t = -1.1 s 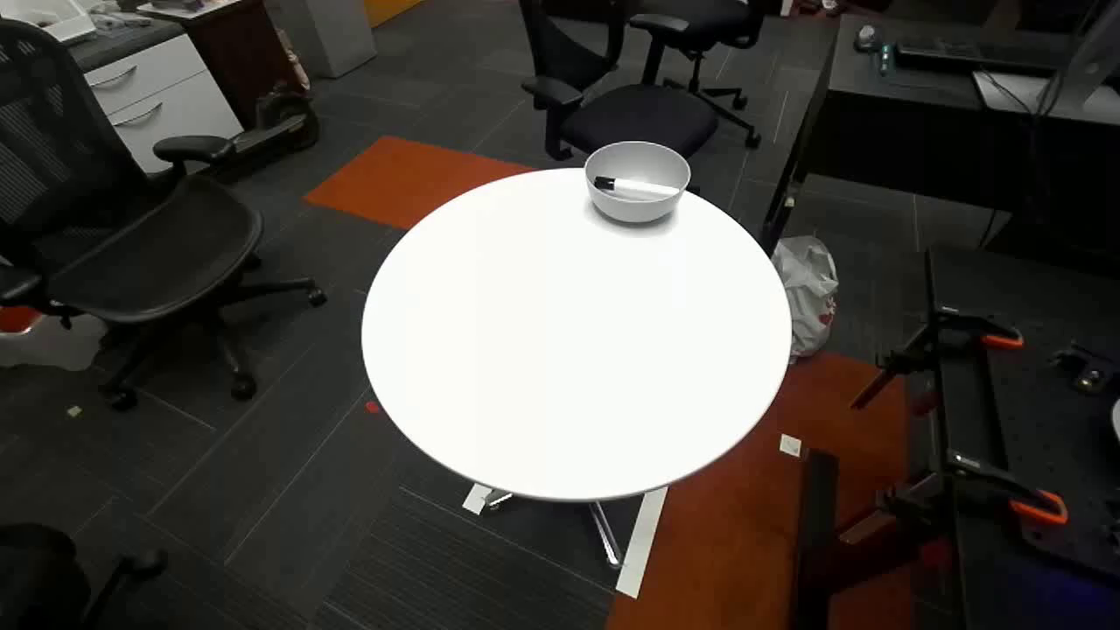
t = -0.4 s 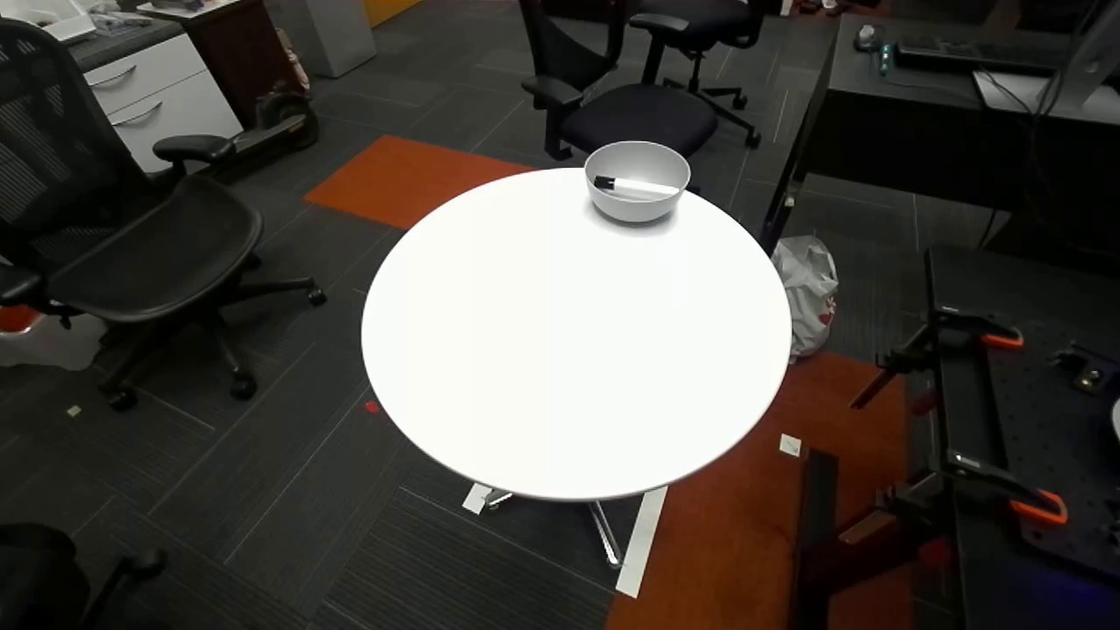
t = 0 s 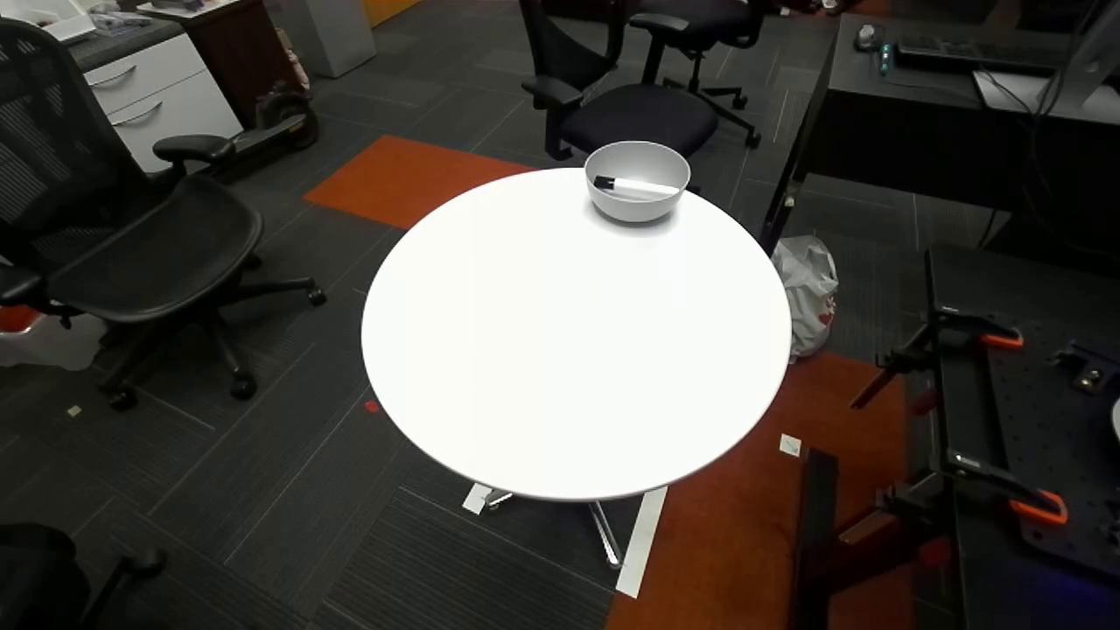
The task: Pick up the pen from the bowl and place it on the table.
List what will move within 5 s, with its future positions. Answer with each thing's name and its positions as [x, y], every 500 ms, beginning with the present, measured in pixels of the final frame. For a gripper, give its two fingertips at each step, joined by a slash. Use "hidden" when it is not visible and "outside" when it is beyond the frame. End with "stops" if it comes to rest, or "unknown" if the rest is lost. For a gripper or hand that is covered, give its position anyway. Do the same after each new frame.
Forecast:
gripper: outside/[787, 1] [730, 44]/[711, 85] [702, 53]/[679, 90] [692, 85]/[673, 118] [685, 95]/[667, 127] [681, 101]/[664, 133] [674, 119]/[658, 150] [658, 134]/[644, 163] [647, 147]/[632, 175] [641, 160]/[627, 188] [638, 172]/[626, 197]

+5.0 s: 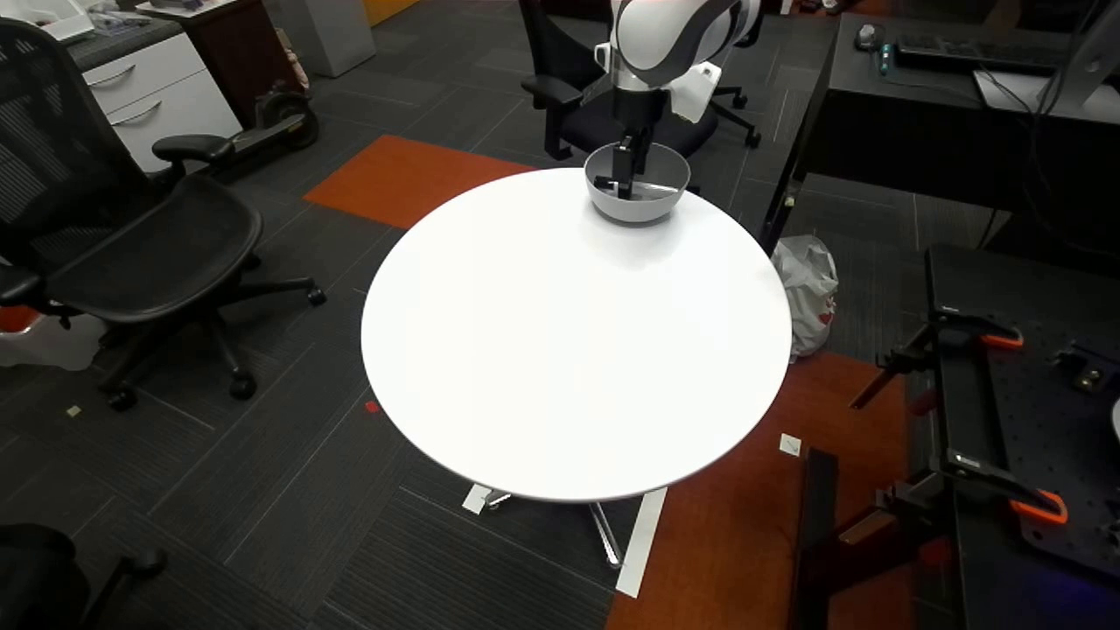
white marker pen with black cap: [637, 187] [634, 180] [630, 172] [616, 146] [593, 153] [580, 174] [561, 192] [549, 213] [546, 220] [549, 230] [547, 242]
gripper: [638, 172]/[626, 197] [633, 185]/[629, 194] [629, 177]/[626, 183] [611, 143]/[607, 150] [588, 152]/[585, 160] [574, 172]/[572, 180] [556, 193]/[553, 201] [543, 214]/[540, 222] [541, 217]/[537, 230] [543, 201]/[533, 234] [544, 196]/[533, 233]

